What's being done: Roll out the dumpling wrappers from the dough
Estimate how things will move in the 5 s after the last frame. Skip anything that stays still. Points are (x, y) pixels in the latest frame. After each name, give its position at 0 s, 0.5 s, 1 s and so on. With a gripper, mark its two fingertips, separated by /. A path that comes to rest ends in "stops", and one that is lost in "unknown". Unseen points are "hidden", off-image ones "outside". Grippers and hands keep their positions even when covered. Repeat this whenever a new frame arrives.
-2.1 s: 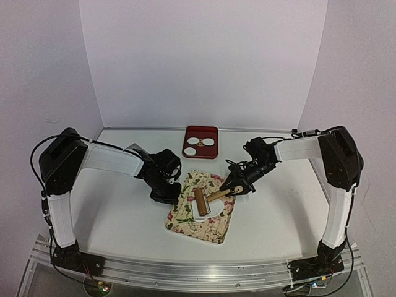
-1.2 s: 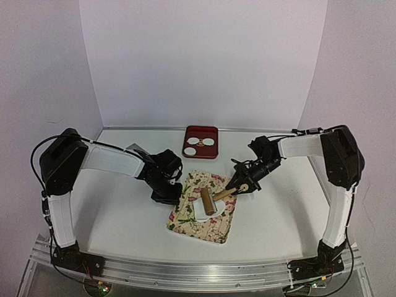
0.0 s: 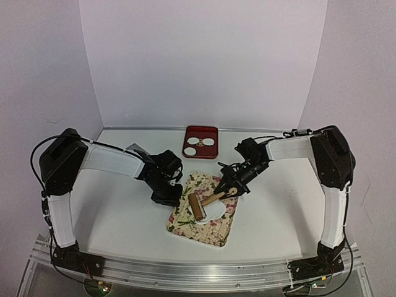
wooden dough roller: (209, 200) (209, 200) (223, 201) (220, 204) (216, 206) (218, 206) (223, 205) (217, 210) (210, 215) (214, 209) (217, 201)
right gripper: (214, 192)/(220, 199) (215, 193)/(220, 200) (229, 194)/(235, 200) (225, 196)/(231, 203) (221, 198)/(227, 205) (222, 198)/(229, 204) (228, 196)/(235, 202) (221, 201)/(228, 207) (214, 206)/(222, 212) (217, 199)/(225, 205) (221, 192)/(228, 197)

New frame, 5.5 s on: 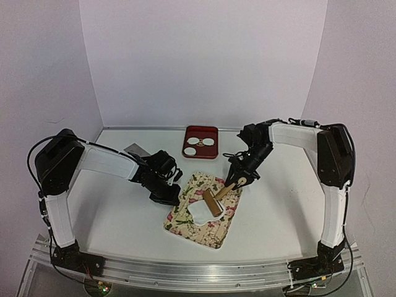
wooden dough roller: (221, 194) (221, 198) (222, 201) (217, 204) (218, 205) (219, 204) (230, 199) (226, 200) (220, 201) (215, 203) (208, 209)
right gripper: (225, 185)/(232, 190) (225, 189)/(233, 194) (226, 192)/(233, 198) (221, 196)/(228, 202) (221, 197)/(229, 202) (223, 195)/(231, 201) (235, 189)/(242, 195) (231, 190)/(237, 196) (225, 192)/(232, 198) (219, 195)/(226, 200) (212, 200)/(220, 205)

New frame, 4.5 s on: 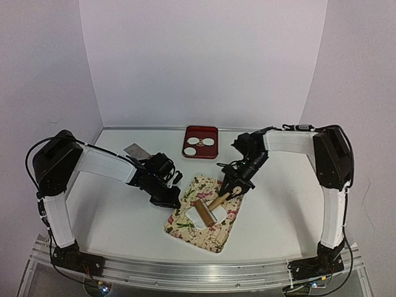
wooden dough roller: (215, 204) (208, 209) (205, 214) (211, 216) (223, 204) (229, 192) (259, 168) (260, 171) (257, 171) (254, 171) (252, 171)
floral tray: (204, 213) (203, 213) (204, 212) (205, 209) (207, 203) (205, 207) (202, 209) stops
white dough sheet: (205, 215) (205, 215) (206, 214) (207, 210) (209, 204) (207, 209) stops
left gripper: (179, 209)/(181, 205) (179, 210)/(180, 206) (180, 209)/(181, 205) (181, 208)/(183, 204) (182, 204)/(183, 201) (180, 206)/(182, 202) (175, 206)/(177, 201) (155, 189)/(165, 188) (136, 179)/(147, 175) (117, 169)/(130, 162) (105, 162)/(118, 153)
right gripper: (218, 195)/(226, 200) (212, 200)/(219, 206) (209, 204)/(216, 210) (215, 207)/(222, 212) (227, 194)/(235, 200) (232, 181)/(240, 187) (262, 160)/(269, 166) (264, 163)/(271, 168) (273, 150)/(284, 155) (281, 136)/(297, 142) (288, 129)/(307, 135)

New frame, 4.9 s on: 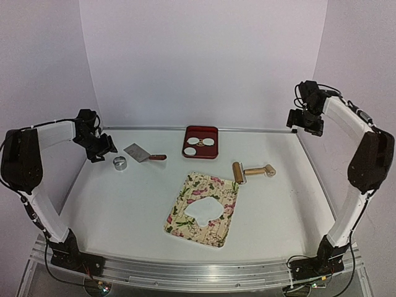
metal ring cutter: (120, 163) (120, 163) (120, 163) (121, 161) (122, 162) (142, 172) (182, 191) (206, 204) stops
left gripper: (103, 161)/(117, 152) (109, 164)/(120, 156) (113, 164)/(119, 159) (116, 163)/(118, 160) (115, 163)/(118, 161) (136, 173)/(137, 171) (175, 191)/(177, 189) (199, 203)/(202, 201) stops
right gripper: (288, 127)/(307, 132) (289, 135)/(307, 143) (285, 135)/(305, 145) (283, 137)/(303, 146) (277, 136)/(296, 144) (260, 144)/(278, 150) (232, 163)/(250, 168) (234, 170)/(252, 176) (236, 172)/(254, 180) (233, 176)/(250, 183) (223, 189)/(234, 194)

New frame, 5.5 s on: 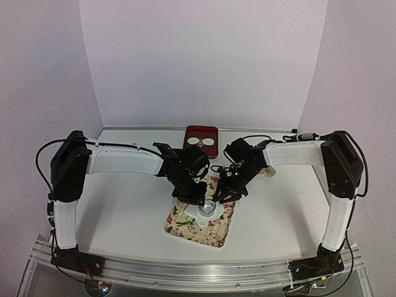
right gripper: (213, 200)/(220, 203) (212, 203)/(216, 205) (211, 204)/(214, 206) (211, 207)/(213, 208) (210, 208)/(212, 209) (209, 208)/(212, 209) (209, 208)/(212, 209) (209, 208)/(212, 209) (209, 208)/(212, 209) (208, 209)/(213, 210) (205, 208)/(215, 209)

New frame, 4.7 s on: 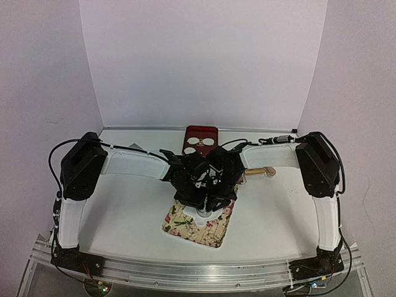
left gripper: (200, 209)/(204, 207) (200, 208)/(203, 205) (194, 205)/(198, 202) (187, 202)/(190, 200) (188, 204)/(192, 202) (187, 203)/(190, 201) stops
right gripper: (207, 210)/(213, 211) (206, 207)/(216, 207) (208, 204)/(215, 205) (208, 202)/(215, 203) (204, 199)/(221, 197) (201, 204)/(218, 199) (198, 208)/(215, 201) (196, 207)/(214, 200) stops

